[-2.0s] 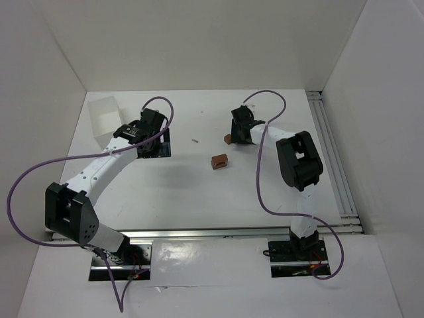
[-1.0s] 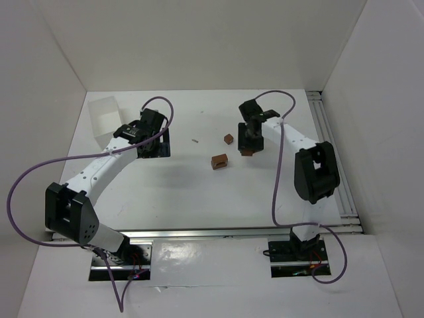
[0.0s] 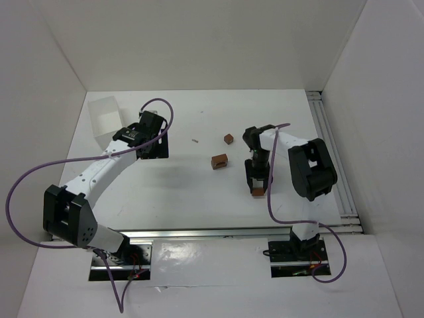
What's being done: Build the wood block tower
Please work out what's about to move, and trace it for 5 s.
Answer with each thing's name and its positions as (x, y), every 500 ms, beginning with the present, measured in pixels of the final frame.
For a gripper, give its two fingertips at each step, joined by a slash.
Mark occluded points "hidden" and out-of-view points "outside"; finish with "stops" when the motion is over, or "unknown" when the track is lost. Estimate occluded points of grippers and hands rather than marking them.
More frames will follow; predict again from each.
brown rectangular wood block: (258, 191) (257, 186) (257, 186) (257, 186) (257, 186) (257, 186) (257, 183) (240, 152) (224, 152) (220, 154) (220, 155)
right gripper: (251, 191)/(265, 190) (249, 188)/(267, 186) (244, 179)/(266, 179) (248, 188)/(269, 188) (249, 185)/(265, 185) (250, 185)/(264, 185) (250, 182)/(264, 181) (233, 151)/(248, 151) (216, 152)/(232, 150) (213, 153)/(228, 151) (212, 154)/(228, 152)

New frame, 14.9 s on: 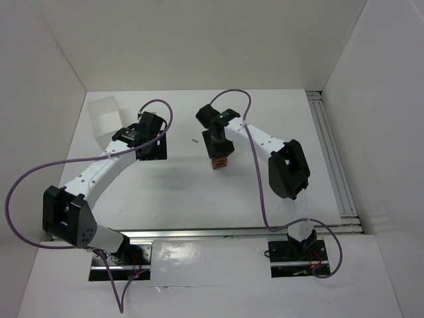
small brown wood cube: hidden hidden (229, 139) (229, 139) (229, 139) (229, 139) (227, 139) (227, 139) (227, 139) (227, 139) (232, 128)
right gripper: (212, 158)/(228, 155) (208, 160)/(232, 154) (204, 148)/(229, 143) (216, 136)/(240, 133) (220, 135)/(239, 133) (221, 138)/(235, 135) (222, 140)/(233, 137) (222, 140)/(233, 138) (222, 139)/(233, 137) (222, 137)/(233, 135) (227, 127)/(237, 126)

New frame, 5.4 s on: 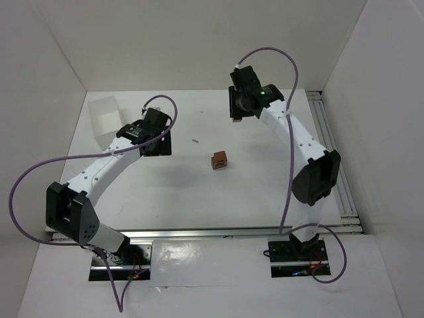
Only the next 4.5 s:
small brown wood cube: (237, 118) (227, 141) (221, 154) (220, 153) stops
right gripper: (232, 117)/(242, 117) (222, 141)/(233, 140) (215, 155)/(227, 153) (214, 154)/(226, 152) (214, 153)/(225, 151) (214, 153)/(225, 151) (214, 152)/(225, 150) (211, 152)/(227, 149) (214, 144)/(234, 142) (226, 129)/(249, 134)

